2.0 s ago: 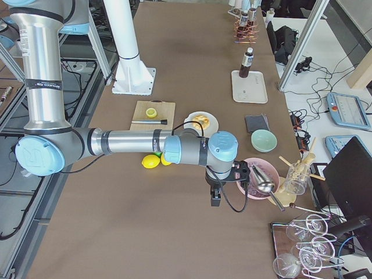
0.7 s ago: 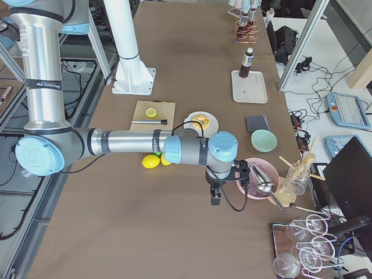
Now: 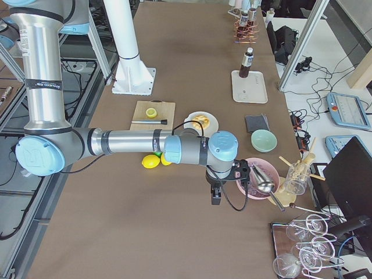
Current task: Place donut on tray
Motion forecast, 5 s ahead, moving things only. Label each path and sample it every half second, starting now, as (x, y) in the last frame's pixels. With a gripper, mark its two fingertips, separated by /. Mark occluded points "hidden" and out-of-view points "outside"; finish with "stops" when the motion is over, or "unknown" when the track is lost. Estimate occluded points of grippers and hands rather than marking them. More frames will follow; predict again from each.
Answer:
black robot gripper: (216, 203)/(216, 195) (216, 203)/(216, 195) (216, 203)/(216, 195) (215, 203)/(215, 195) (215, 199)/(215, 191) (213, 183)/(214, 175) (210, 158)/(211, 150) (205, 146)/(206, 139) (200, 144)/(201, 137) (198, 145)/(199, 137) (197, 143)/(198, 138)

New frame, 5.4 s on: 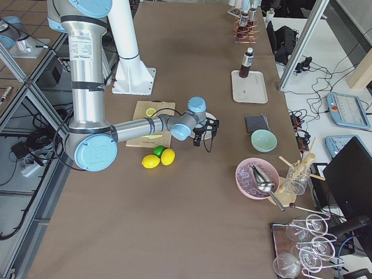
white plate: (201, 125) (203, 124) (206, 120) (216, 110) (228, 99) (237, 94) (247, 88) (252, 86) (251, 87) stops
golden donut: hidden hidden (205, 117) (216, 107) (228, 96) (238, 91) (248, 87) (254, 85) stops
black robot gripper: (197, 141)/(198, 138) (198, 137)/(198, 134) (199, 132)/(199, 129) (207, 121)/(208, 118) (217, 110)/(218, 107) (226, 103)/(227, 100) (235, 95)/(235, 93) (240, 92)/(240, 89) (238, 93)/(239, 89) (237, 95)/(238, 89) (237, 92)/(239, 87)

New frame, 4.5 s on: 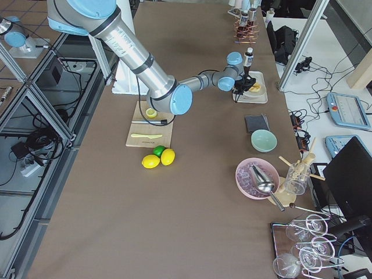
black robot gripper: (237, 95)/(238, 90) (237, 92)/(239, 87) (236, 91)/(239, 86) (228, 100)/(230, 94) (218, 112)/(220, 105) (217, 145)/(219, 138) (215, 177)/(218, 171) (212, 183)/(215, 177) (210, 187)/(213, 180) (209, 189)/(211, 182) (208, 190)/(211, 183)

